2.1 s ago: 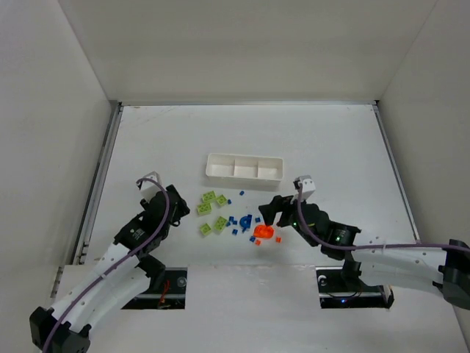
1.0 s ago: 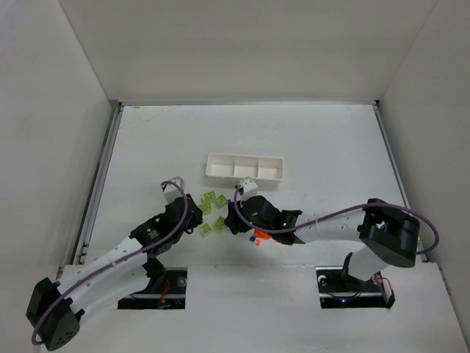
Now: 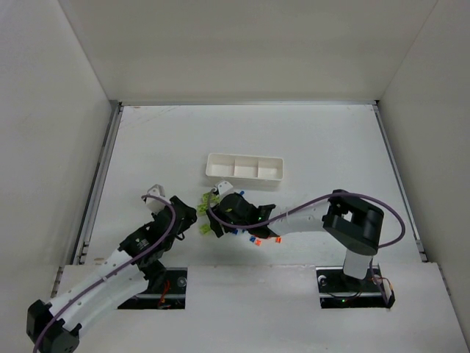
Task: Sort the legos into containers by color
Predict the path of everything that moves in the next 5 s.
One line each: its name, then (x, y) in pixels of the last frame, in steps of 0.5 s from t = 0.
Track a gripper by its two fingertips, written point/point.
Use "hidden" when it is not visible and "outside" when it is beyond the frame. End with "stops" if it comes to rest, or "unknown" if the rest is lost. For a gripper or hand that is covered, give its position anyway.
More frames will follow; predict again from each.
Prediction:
lime green lego brick: (206, 229) hidden hidden hidden hidden hidden (240, 185) hidden hidden (269, 175) hidden
robot's left gripper: (184, 216)/(193, 210) (183, 222)/(196, 215) (191, 233)/(206, 227) (195, 233)/(211, 229) (196, 231)/(212, 226) (201, 228)/(215, 224) (210, 218)/(216, 217) (247, 177)/(254, 176) (266, 167)/(274, 167) (247, 167)/(259, 167) (198, 205)/(212, 203)
robot's right gripper: (212, 226)/(226, 216) (215, 225)/(224, 218) (223, 209)/(234, 203) (261, 160)/(273, 160) (263, 162)/(279, 163) (262, 159)/(280, 159) (269, 167)/(287, 167) (310, 170)/(316, 173) (309, 169)/(317, 173) (303, 171)/(310, 174) (257, 189)/(270, 187)

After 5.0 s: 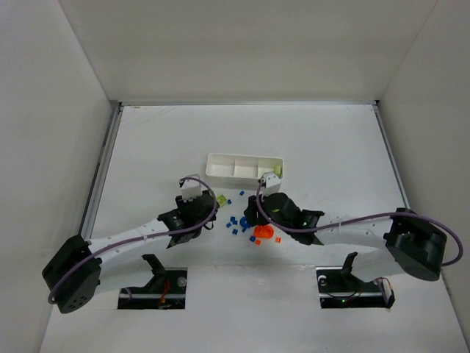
blue arch lego piece: (245, 221) (245, 216) (246, 193) (247, 171) stops
robot's left gripper: (195, 210)/(209, 208) (208, 219)/(219, 218) (221, 229)/(232, 230) (227, 229)/(239, 231) (229, 228)/(236, 229) (233, 228)/(238, 229) (231, 216)/(236, 217) (240, 171)/(244, 170) (240, 164)/(249, 163) (224, 188)/(232, 188) (218, 219)/(229, 221)
robot's right gripper: (245, 211)/(257, 206) (243, 222)/(251, 219) (246, 215)/(249, 214) (250, 172)/(253, 172) (245, 164)/(255, 164) (252, 166)/(263, 166) (260, 181)/(268, 180) (266, 209)/(273, 208) (261, 220)/(270, 218) (254, 220)/(262, 217) (256, 218)/(258, 217)

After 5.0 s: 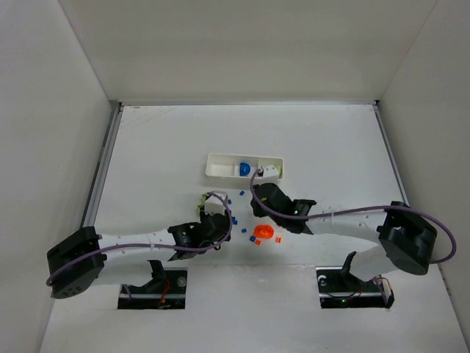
small orange lego: hidden (279, 223) (279, 223) (279, 223) (279, 223) hidden hidden hidden hidden (217, 169) (217, 169)
robot's left gripper: (218, 223)/(230, 225) (220, 224)/(230, 226) (224, 222)/(232, 224) (228, 224)/(231, 225) (240, 186)/(243, 186) (242, 168)/(250, 168) (235, 173)/(246, 173) (222, 205)/(233, 207) (196, 204)/(207, 202) (212, 213)/(223, 214) (253, 223)/(265, 228)
robot's right gripper: (252, 202)/(255, 201) (246, 166)/(252, 165) (243, 167)/(254, 165) (255, 174)/(266, 173) (273, 196)/(281, 196) (274, 216)/(285, 216) (277, 222)/(284, 222) (277, 220)/(280, 220) (231, 173)/(233, 173) (219, 164)/(229, 163) (253, 170)/(263, 170)

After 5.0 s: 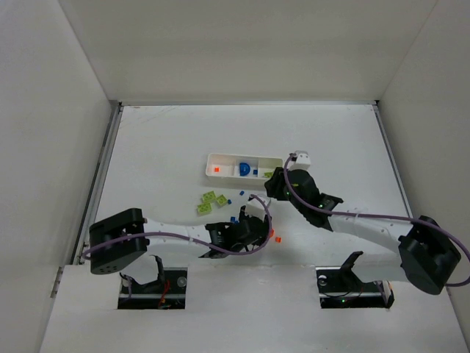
orange arch lego piece: (264, 232) hidden hidden hidden hidden hidden hidden (220, 171) stops
orange arch lego piece: hidden hidden (262, 232) (262, 232) (262, 232) (262, 232) (259, 225) (254, 211) (242, 197) (230, 183) (220, 171)
robot's left gripper: (257, 225)/(268, 230) (266, 225)/(272, 228) (267, 222)/(269, 223) (237, 172)/(240, 172) (219, 161)/(223, 161) (222, 165)/(230, 164) (224, 197)/(232, 197) (200, 190)/(209, 189) (202, 203)/(211, 202) (199, 208)/(212, 207) (196, 208)/(211, 207)
robot's right gripper: (266, 183)/(276, 184) (278, 187)/(287, 189) (279, 187)/(289, 189) (282, 188)/(290, 190) (275, 200)/(280, 200) (265, 227)/(272, 226) (264, 228)/(266, 227) (250, 192)/(251, 192) (223, 164)/(225, 163) (221, 162)/(231, 161) (240, 184)/(254, 182)

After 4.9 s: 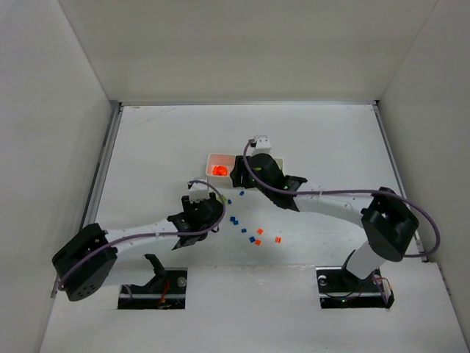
robot's left gripper: (197, 209)/(211, 207) (197, 204)/(210, 202) (193, 203)/(209, 200) (196, 200)/(208, 198) (230, 174)/(243, 173) (261, 167)/(273, 167) (256, 160)/(272, 160) (209, 179)/(223, 177) (187, 199)/(199, 196) (189, 207)/(201, 203) (208, 215)/(220, 214)
robot's right gripper: (231, 174)/(245, 172) (253, 197)/(268, 195) (252, 213)/(267, 209) (246, 222)/(261, 216) (273, 204)/(284, 205) (287, 200)/(296, 202) (272, 210)/(283, 211) (240, 216)/(251, 213) (228, 226)/(238, 221) (234, 222)/(237, 220) (244, 180)/(247, 179)

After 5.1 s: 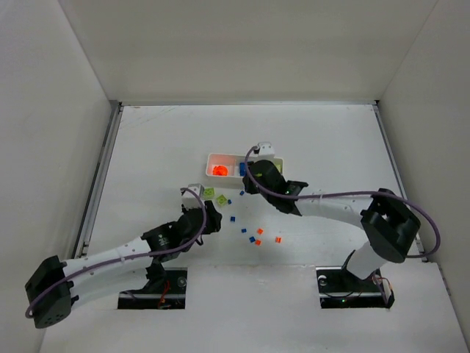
robot's left gripper: (208, 215)/(220, 214) (235, 235)/(246, 239) (254, 245)/(263, 251) (256, 241)/(265, 246) (258, 238)/(266, 242) (259, 239)/(266, 243) (258, 240)/(262, 242) (237, 193)/(241, 193) (220, 165)/(225, 164) (212, 164)/(223, 162) (185, 185)/(195, 181)
robot's right gripper: (244, 179)/(247, 179) (239, 164)/(251, 163) (244, 164)/(256, 163) (253, 166)/(265, 165) (261, 165)/(273, 164) (269, 162)/(281, 162) (273, 159)/(285, 160) (278, 171)/(290, 172) (255, 208)/(264, 206) (229, 208)/(240, 203) (215, 201)/(226, 194)

